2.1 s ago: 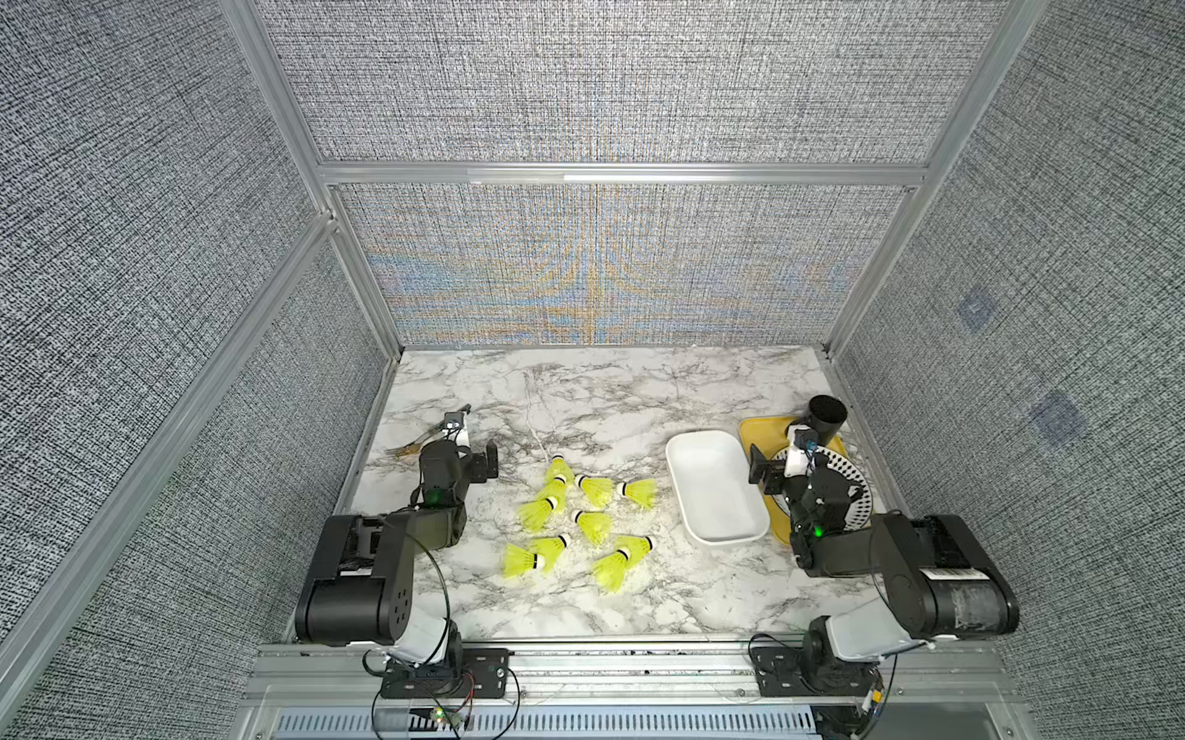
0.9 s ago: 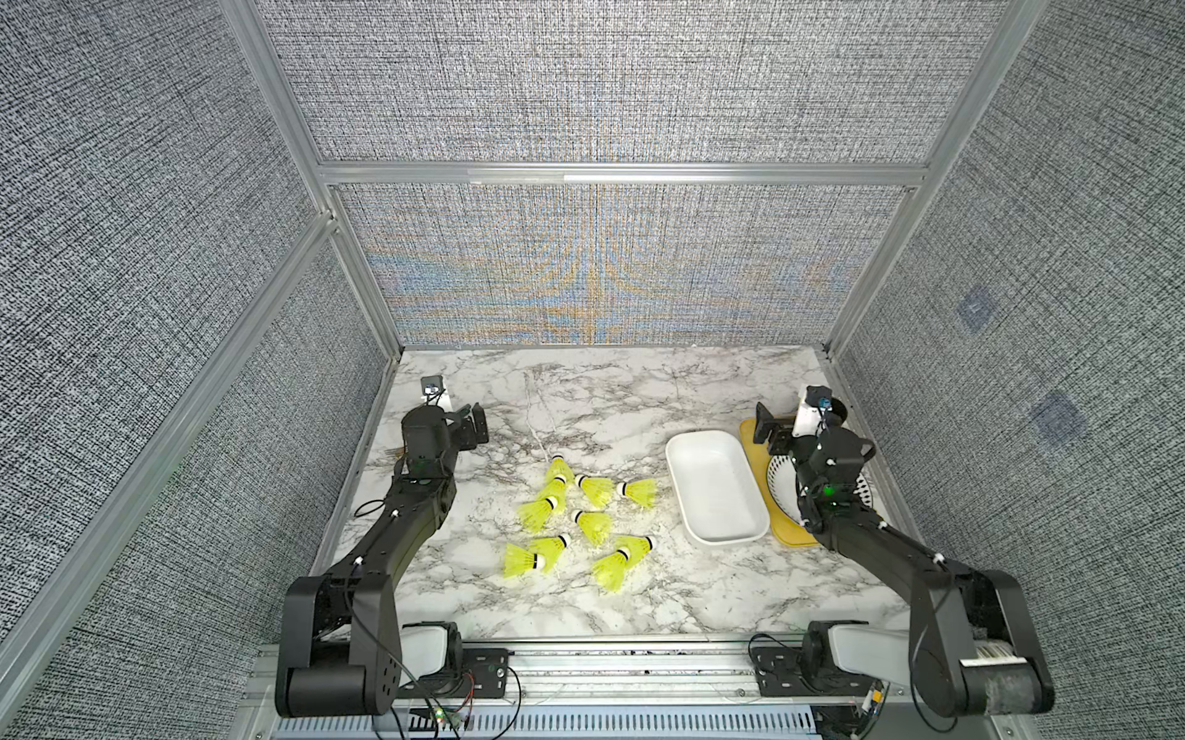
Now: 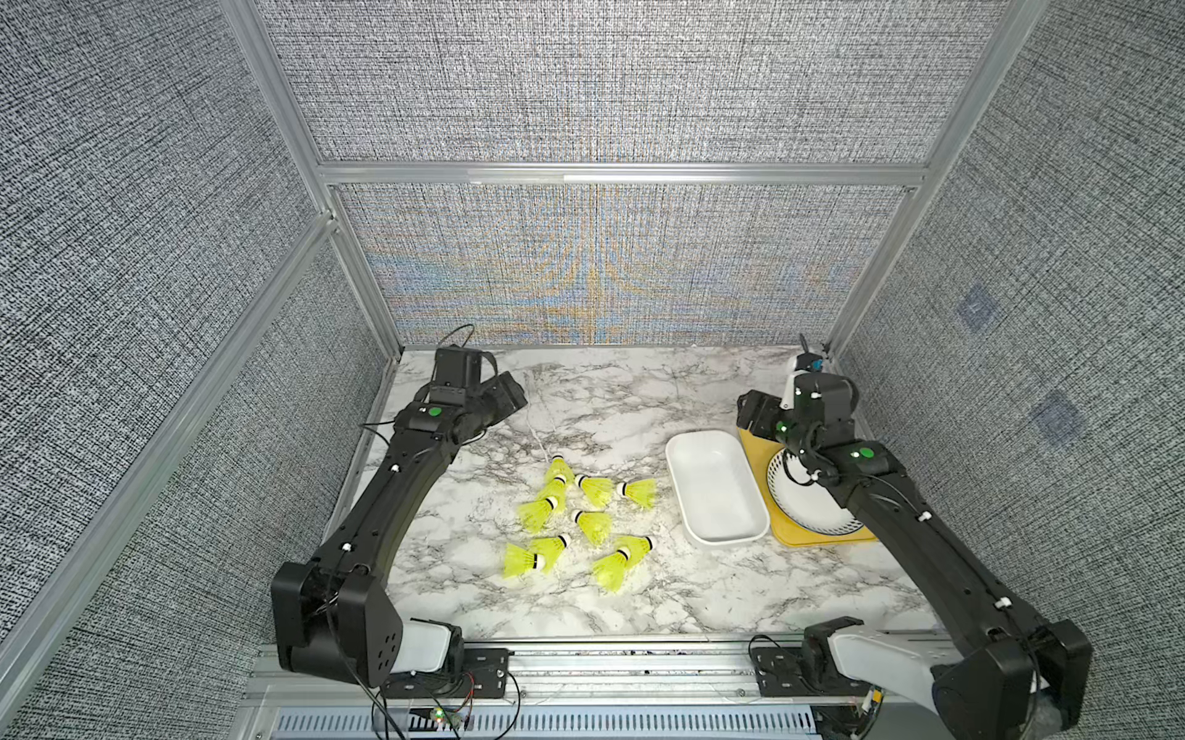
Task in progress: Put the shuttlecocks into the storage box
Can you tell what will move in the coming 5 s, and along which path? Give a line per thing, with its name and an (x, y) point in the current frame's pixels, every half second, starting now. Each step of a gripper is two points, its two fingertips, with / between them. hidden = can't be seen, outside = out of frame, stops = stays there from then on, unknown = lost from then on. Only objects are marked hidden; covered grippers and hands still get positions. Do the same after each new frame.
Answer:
white storage box: (717, 487) (717, 487) (717, 487) (717, 487) (718, 481) (681, 461) (643, 441) (617, 429) stops
robot's left gripper: (487, 410)/(520, 389) (608, 410)/(636, 413) (659, 431)/(681, 439) (667, 437)/(683, 443) (667, 439)/(670, 440) (618, 423)/(621, 424) (579, 426)/(582, 425) (557, 448)/(560, 446) (557, 452)/(565, 445) (552, 451)/(579, 432) (573, 487)/(598, 479)
robot's right gripper: (740, 399)/(780, 410) (723, 434)/(757, 444) (734, 442)/(767, 454) (741, 451)/(772, 462) (738, 455)/(768, 466) (721, 453)/(748, 460) (698, 457)/(724, 462) (654, 484)/(670, 486) (641, 491)/(655, 494) (638, 492)/(649, 495) (636, 491)/(642, 493)

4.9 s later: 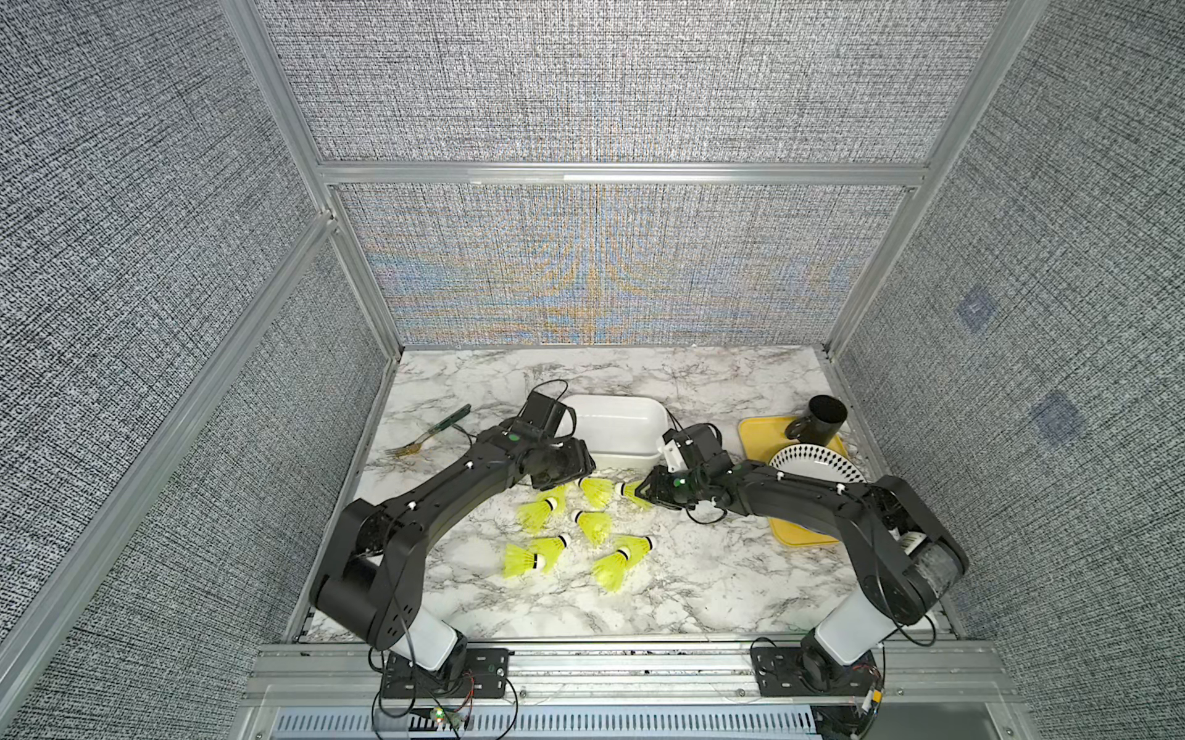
yellow shuttlecock: (639, 492) (639, 492) (644, 475) (611, 416) (598, 425) (587, 425) stops
robot's left gripper: (568, 475)/(594, 466) (580, 510)/(603, 504) (589, 484)/(611, 478) (577, 431)/(598, 422) (561, 433)/(582, 423) (558, 444)/(579, 434) (557, 450)/(579, 440) (556, 455)/(578, 445) (556, 484)/(579, 477) (554, 530)/(578, 526) (552, 537)/(576, 532)
robot's right gripper: (636, 493)/(643, 495) (639, 491)/(639, 491) (643, 472)/(643, 472) (607, 415)/(607, 415) (587, 419)/(587, 419) (585, 424)/(585, 424) (584, 415)/(588, 415) (582, 402)/(596, 403) (596, 439)/(611, 438) (590, 496)/(603, 498) (586, 492)/(597, 496)

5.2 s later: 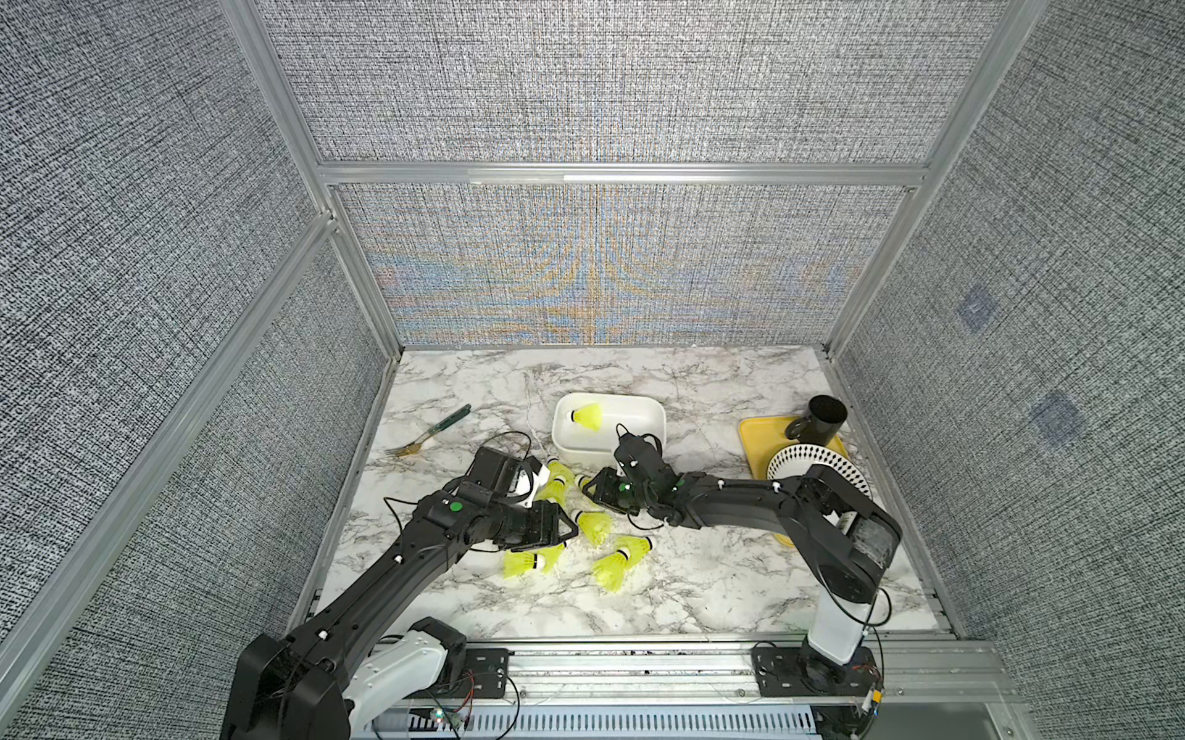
yellow shuttlecock: (594, 488) (592, 485) (592, 470) (594, 443) (594, 423) (590, 428) (586, 434) stops
robot's left gripper: (553, 536)/(577, 532) (555, 535)/(578, 531) (558, 521)/(582, 516) (566, 472)/(590, 466) (557, 456)/(580, 448) (555, 460)/(578, 453) (554, 467)/(577, 460) (553, 470)/(576, 463) (551, 473)/(574, 466) (551, 490)/(574, 483) (541, 515)/(565, 509)
robot's right gripper: (583, 490)/(593, 494) (585, 487)/(585, 487) (588, 471)/(588, 471) (603, 427)/(603, 427) (587, 430)/(587, 430) (579, 438)/(579, 438) (578, 441)/(578, 441) (575, 427)/(587, 428) (590, 426)/(602, 427) (591, 463)/(604, 462) (584, 518)/(598, 516)

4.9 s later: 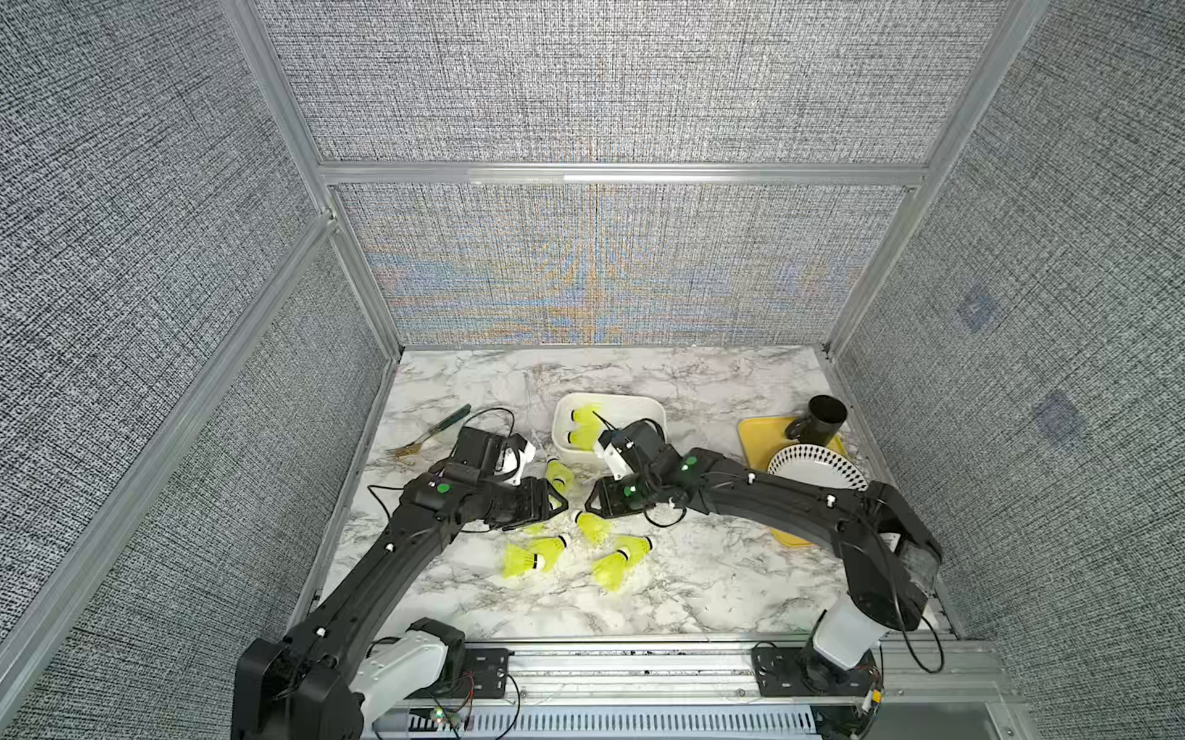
yellow shuttlecock: (592, 525) (592, 525) (592, 524) (591, 522) (591, 520) (591, 515) (600, 504) (618, 469) (632, 433) (620, 416) (611, 413)
robot's left gripper: (543, 512)/(567, 505) (542, 534)/(567, 529) (543, 537)/(568, 532) (544, 538)/(568, 533) (545, 537)/(569, 533) (547, 536)/(571, 531) (553, 524)/(577, 519) (568, 489)/(590, 485) (581, 452)/(604, 445) (579, 430)/(602, 423) (571, 432)/(594, 426)
robot's right gripper: (587, 507)/(600, 505) (584, 528)/(600, 529) (580, 524)/(589, 527) (582, 522)/(585, 523) (583, 520)/(583, 520) (584, 518)/(584, 518) (591, 508)/(591, 508) (617, 466)/(617, 466) (629, 434)/(629, 434) (615, 416)/(615, 416) (608, 415)/(608, 415)

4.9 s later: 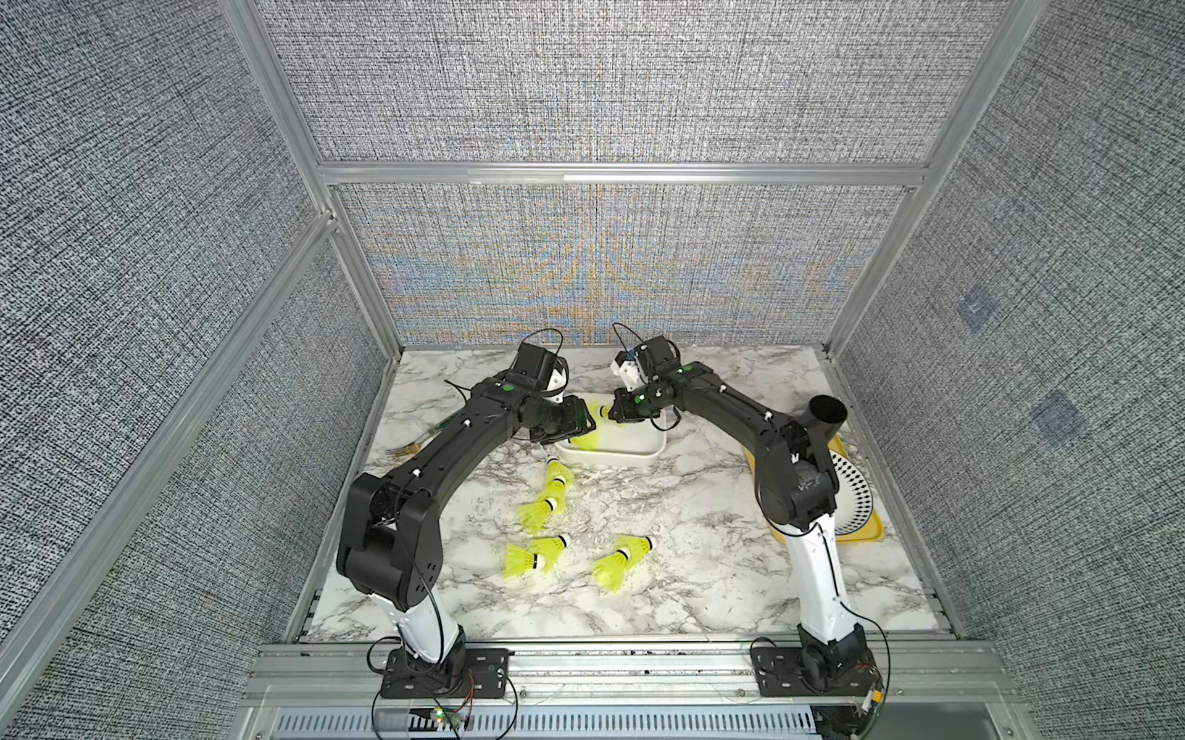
robot's left gripper: (572, 431)/(595, 425) (568, 441)/(591, 436) (566, 446)/(589, 440) (565, 448)/(588, 442) (564, 451)/(587, 445) (562, 453)/(585, 447) (554, 467)/(578, 462) (534, 498)/(558, 491) (512, 537)/(537, 529) stops
robot's right gripper: (610, 415)/(610, 415) (604, 416)/(604, 416) (595, 414)/(595, 414) (591, 417)/(591, 417) (589, 414)/(595, 413) (597, 409)/(606, 408) (607, 417)/(616, 415) (581, 498)/(590, 492) (581, 554)/(593, 545) (622, 548)/(637, 540) (634, 542)/(644, 537)

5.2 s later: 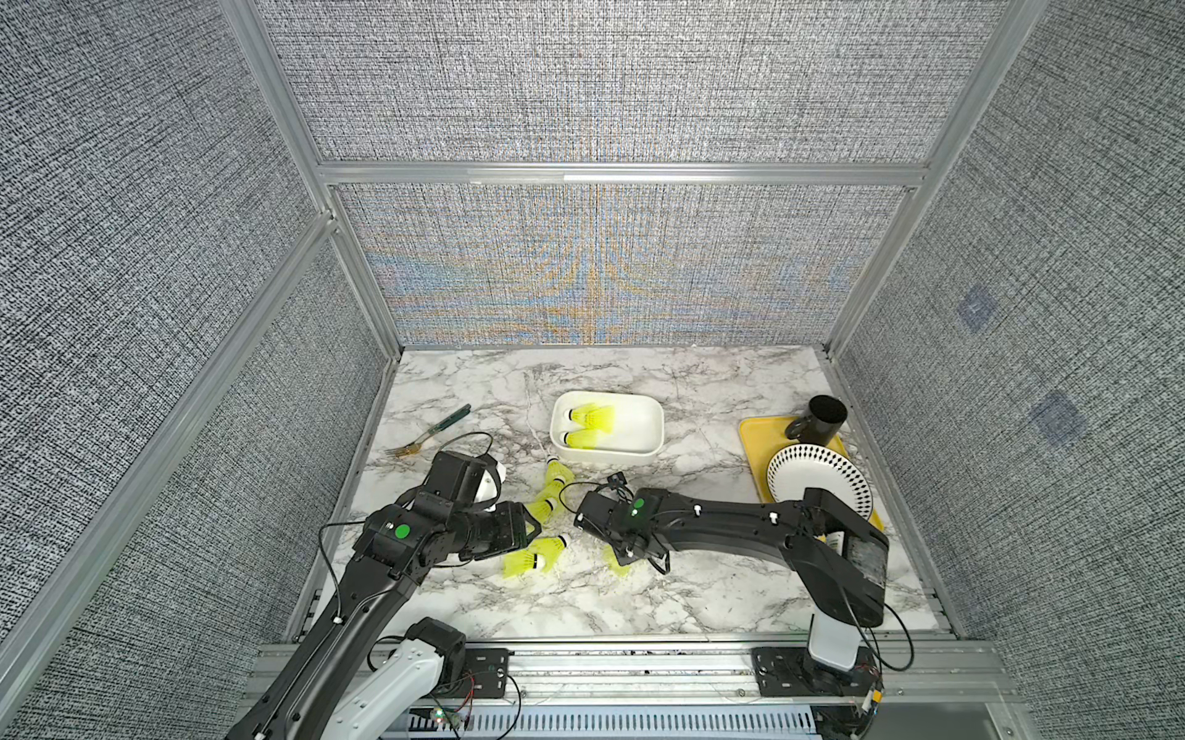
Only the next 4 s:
yellow shuttlecock: hidden hidden hidden hidden (624, 438) (607, 433) (599, 435) stops
robot's left gripper: (515, 536)/(540, 529) (516, 534)/(540, 527) (520, 529)/(544, 522) (536, 512)/(559, 505) (549, 490)/(571, 481) (555, 475)/(576, 467) (555, 475)/(576, 466) (562, 475)/(583, 467) (571, 452)/(592, 444)
robot's right gripper: (639, 536)/(645, 533) (653, 521)/(653, 521) (663, 504)/(663, 504) (659, 469)/(659, 469) (634, 428)/(634, 428) (614, 431)/(614, 431) (609, 436)/(609, 436) stops

